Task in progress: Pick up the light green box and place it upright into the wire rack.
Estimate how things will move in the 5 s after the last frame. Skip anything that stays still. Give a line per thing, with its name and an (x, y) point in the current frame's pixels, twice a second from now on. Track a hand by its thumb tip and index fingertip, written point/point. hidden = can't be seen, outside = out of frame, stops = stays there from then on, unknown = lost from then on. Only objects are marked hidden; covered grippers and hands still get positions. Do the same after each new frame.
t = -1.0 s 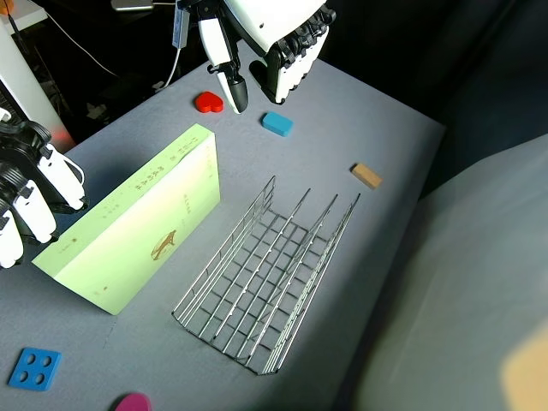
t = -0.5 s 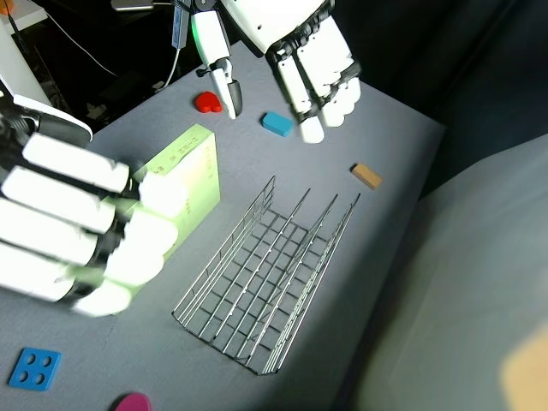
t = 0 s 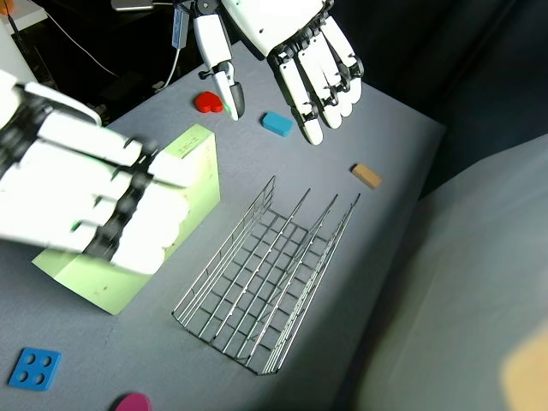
light green box: (134, 220) (134, 220) (134, 220) (134, 220) (134, 220) (133, 218) (115, 208) (127, 199) (152, 193) (189, 195) (209, 203)
left robot hand: (102, 127)/(196, 176) (126, 152)/(213, 154) (133, 169)/(217, 165) (135, 181)/(218, 183) (139, 186)/(212, 187) (140, 190)/(186, 187) (128, 180)/(177, 181) (135, 167)/(200, 166) (162, 153)/(237, 146) (199, 155)/(277, 146) (217, 165)/(285, 158)
right robot hand: (237, 118)/(317, 142) (250, 111)/(325, 133) (258, 107)/(333, 129) (261, 108)/(336, 130) (261, 108)/(336, 130) (261, 108)/(335, 129) (254, 110)/(326, 134) (254, 110)/(325, 134) (256, 109)/(325, 133) (262, 105)/(332, 126) (266, 103)/(335, 124)

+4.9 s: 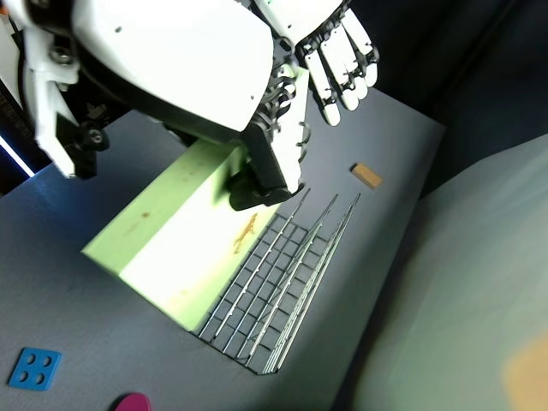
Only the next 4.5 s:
light green box: (206, 201) (217, 211) (228, 220) (237, 231) (235, 242) (234, 241) (236, 240) stops
left robot hand: (215, 163)/(285, 156) (224, 173)/(287, 168) (233, 184)/(288, 180) (240, 196)/(289, 193) (239, 210)/(285, 210) (237, 210)/(284, 210) (234, 208)/(297, 212) (217, 197)/(305, 213) (152, 182)/(246, 198) (56, 207)/(146, 222)
right robot hand: (265, 103)/(335, 124) (266, 103)/(335, 124) (267, 103)/(335, 125) (267, 104)/(335, 125) (265, 104)/(333, 125) (264, 103)/(332, 125) (261, 103)/(331, 125) (247, 103)/(318, 128) (233, 106)/(307, 134) (218, 110)/(293, 141)

